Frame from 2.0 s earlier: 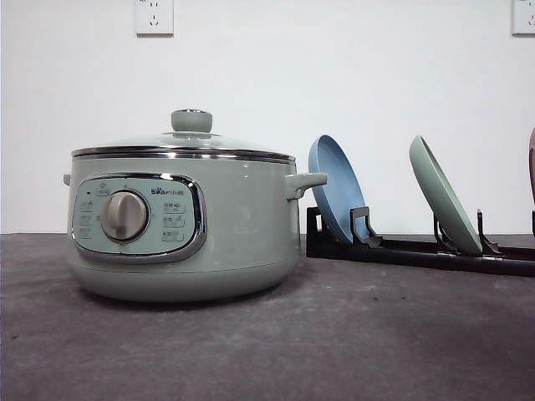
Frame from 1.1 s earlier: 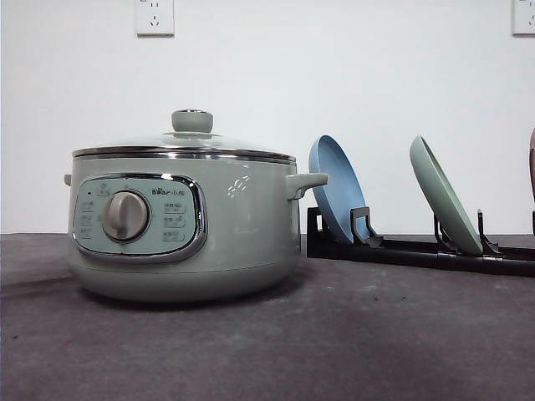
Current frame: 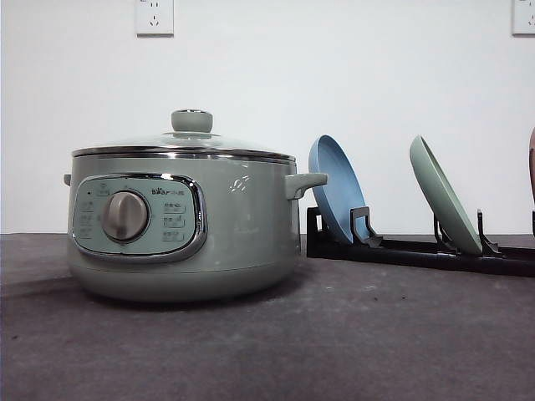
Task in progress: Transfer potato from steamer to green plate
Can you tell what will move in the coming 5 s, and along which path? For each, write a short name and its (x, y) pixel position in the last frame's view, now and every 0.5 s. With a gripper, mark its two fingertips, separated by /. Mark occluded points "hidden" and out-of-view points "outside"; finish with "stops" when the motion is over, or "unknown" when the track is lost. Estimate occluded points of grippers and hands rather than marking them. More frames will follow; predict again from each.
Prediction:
green plate: (446, 195) (446, 195) (446, 195) (446, 195) (446, 195) (446, 195) (443, 179) (437, 90) (492, 13) (527, 22) (517, 151)
right gripper: outside outside (443, 0)/(486, 51) (397, 76)/(453, 114) (397, 128)/(436, 150) (404, 142)/(428, 147) (407, 129)/(422, 127) (407, 45)/(420, 43) outside outside (496, 101)/(518, 93)

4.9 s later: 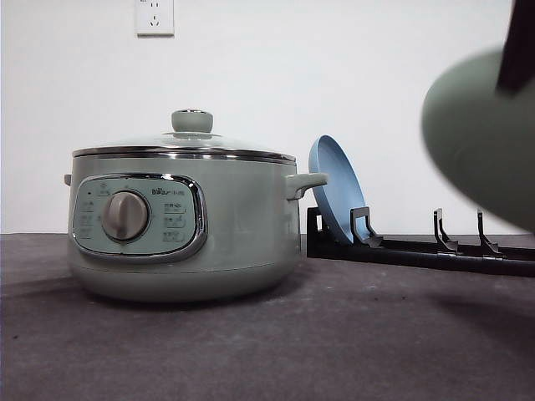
green plate: (520, 142) (499, 206) (479, 271) (460, 331) stops
left gripper: outside outside outside outside outside outside (115, 72)/(185, 47) (140, 98)/(203, 79) (160, 121)/(217, 106) (169, 129)/(219, 117) (175, 126)/(215, 118)
right gripper: (504, 90)/(523, 84) (447, 169)/(482, 156) (390, 249)/(440, 228) (337, 322)/(401, 295) outside outside outside outside outside outside outside

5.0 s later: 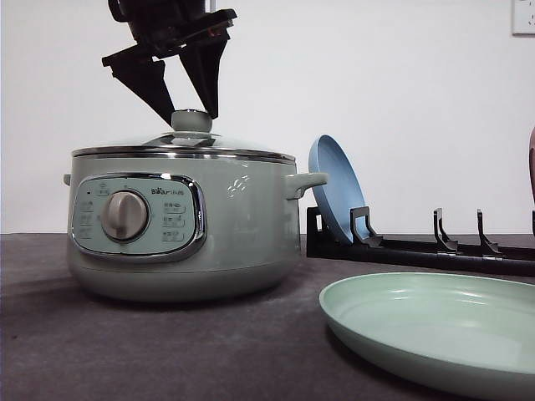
glass steamer lid: (185, 142) (185, 142) (185, 142) (183, 137) (177, 104) (96, 108) (24, 113) (2, 116) stops
left gripper: (175, 126)/(215, 118) (176, 126)/(215, 118) (176, 126)/(213, 121) (175, 117)/(211, 114) (167, 78)/(203, 74) (88, 82)/(124, 79) (17, 88)/(38, 86) (0, 89)/(3, 87) stops
right gripper: outside outside outside outside outside outside (305, 0)/(359, 61) (200, 54)/(255, 98) (160, 175)/(207, 179) (172, 208)/(222, 210) (186, 195)/(226, 195)

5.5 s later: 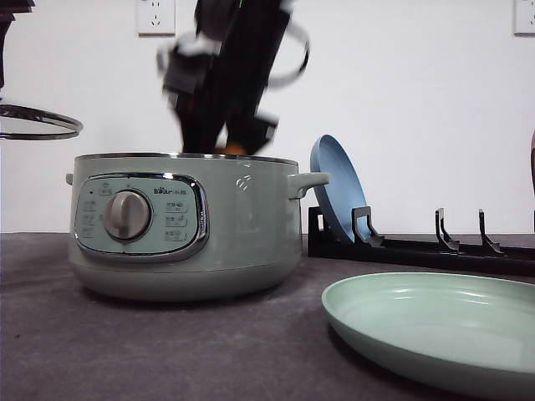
glass steamer lid: (1, 118) (4, 115) (7, 115) (16, 113) (46, 111) (68, 110) (95, 108) (127, 106) (155, 103) (180, 100) (174, 126)
brown potato: (222, 167) (282, 16) (448, 0) (493, 162) (481, 277) (467, 307) stops
left gripper: (0, 89)/(2, 88) (0, 88)/(9, 86) (0, 88)/(14, 85) (5, 87)/(41, 84) (39, 87)/(75, 83) (60, 86)/(96, 82) (84, 84)/(121, 80) (117, 81)/(153, 76) (144, 77)/(181, 72) (167, 73)/(206, 68) (165, 102)/(202, 98)
right gripper: (201, 182)/(230, 179) (260, 23)/(298, 15) outside (451, 193)/(520, 177) (442, 296)/(507, 281) (429, 330)/(494, 312) (427, 221)/(513, 230) outside outside outside outside

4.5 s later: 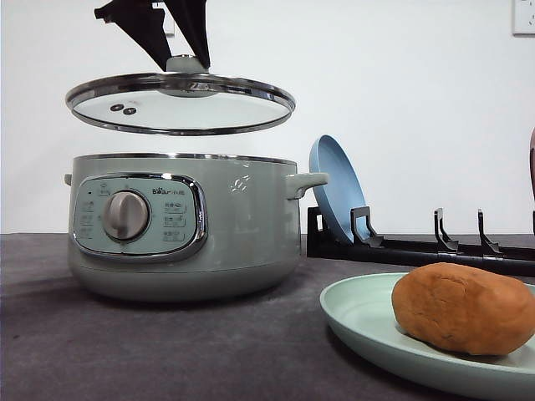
glass steamer lid: (181, 100) (174, 126) (182, 136) (187, 140) stops
left gripper: (169, 73)/(207, 68) (166, 103)/(203, 99) (174, 117)/(210, 113) (177, 121)/(212, 117) (177, 123)/(213, 119) (176, 122)/(212, 118) (175, 121)/(211, 118) (175, 121)/(211, 118) (173, 121)/(219, 109) (155, 90)/(218, 70) outside

